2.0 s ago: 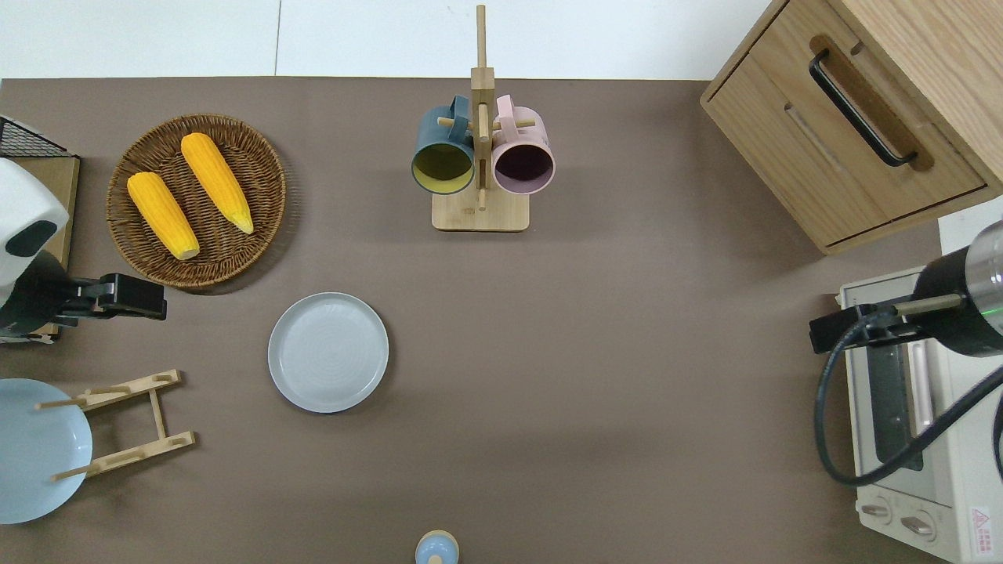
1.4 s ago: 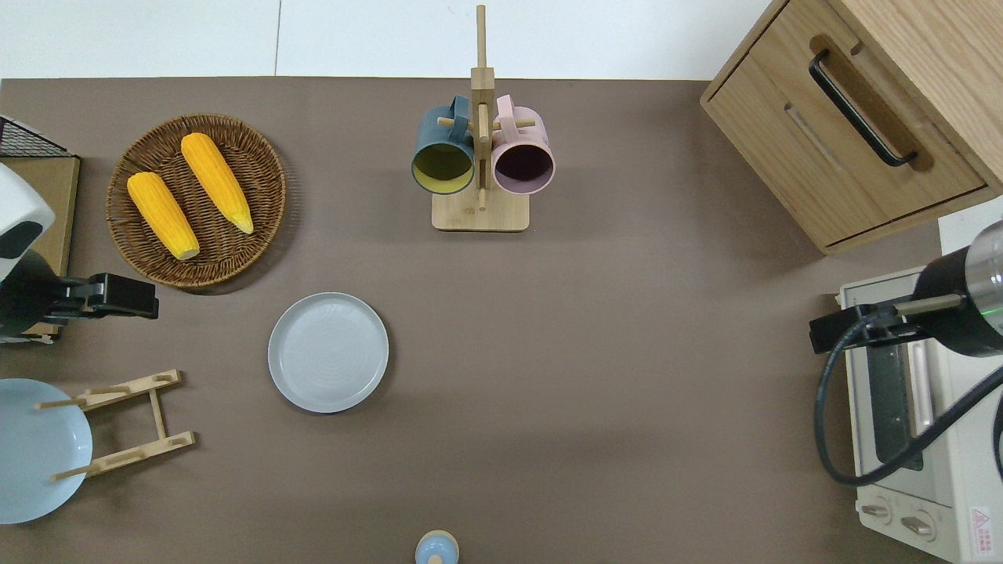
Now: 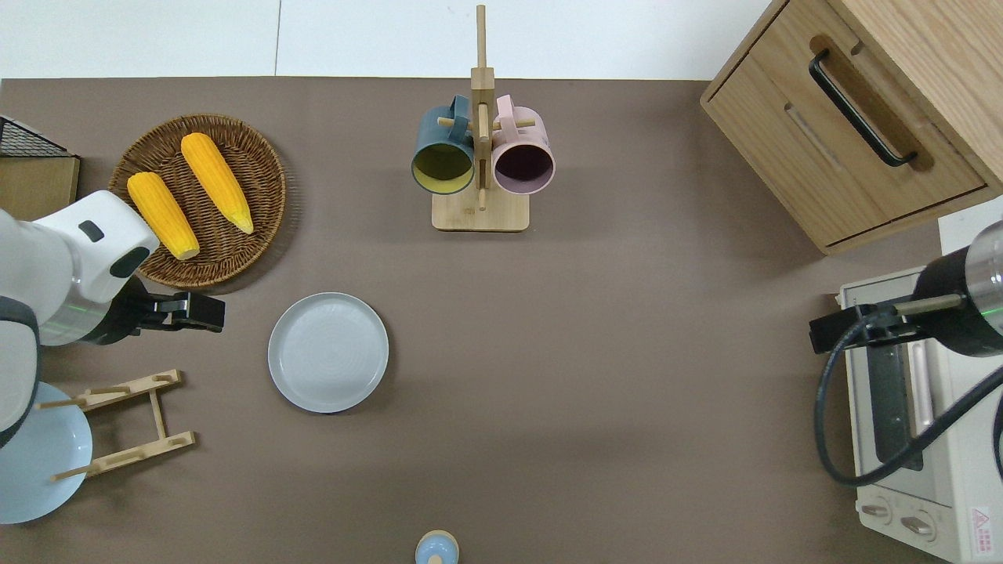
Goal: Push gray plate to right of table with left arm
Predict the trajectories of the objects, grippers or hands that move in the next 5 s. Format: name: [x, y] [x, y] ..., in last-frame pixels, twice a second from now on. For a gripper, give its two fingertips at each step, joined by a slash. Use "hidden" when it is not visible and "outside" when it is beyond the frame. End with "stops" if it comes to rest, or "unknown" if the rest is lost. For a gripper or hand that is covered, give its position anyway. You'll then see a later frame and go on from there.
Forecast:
robot's left gripper: [241, 332]/[170, 334] [263, 342]/[197, 343] [278, 351]/[215, 351] [286, 355]/[225, 355] [295, 350]/[238, 351] [299, 357]/[243, 358] [301, 358]/[250, 359] [292, 357]/[262, 358] [282, 356]/[273, 356] [276, 353]/[275, 353] [284, 354]/[284, 354]

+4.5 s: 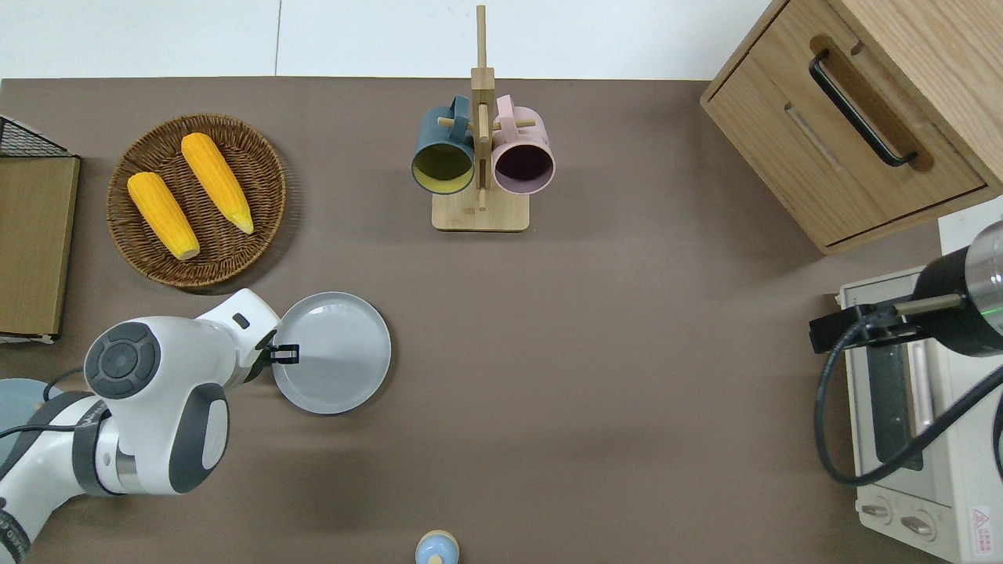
gray plate: [331, 352] [346, 352] [361, 352] [407, 354] [475, 356] [540, 362] [577, 364] [605, 363] [621, 365] [626, 365] [631, 365]
robot's left gripper: [276, 353]/[275, 353] [287, 354]/[286, 354] [326, 359]/[326, 360] [381, 361]/[380, 362] [425, 366]/[425, 366] [484, 379]/[484, 379] [532, 381]/[532, 381] [565, 386]/[564, 387] [578, 387]/[575, 388] [594, 378]/[555, 394] [564, 365]/[510, 381]

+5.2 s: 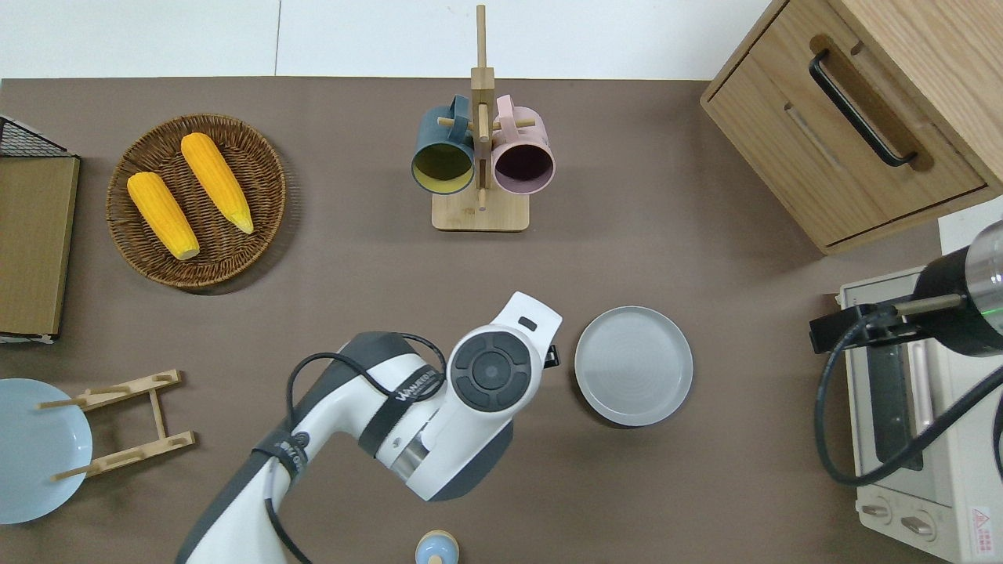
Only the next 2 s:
robot's left gripper: [540, 361]/[484, 375] [447, 352]/[384, 361] [359, 362]/[289, 366] [229, 368]/[153, 365] [164, 360]/[83, 351]

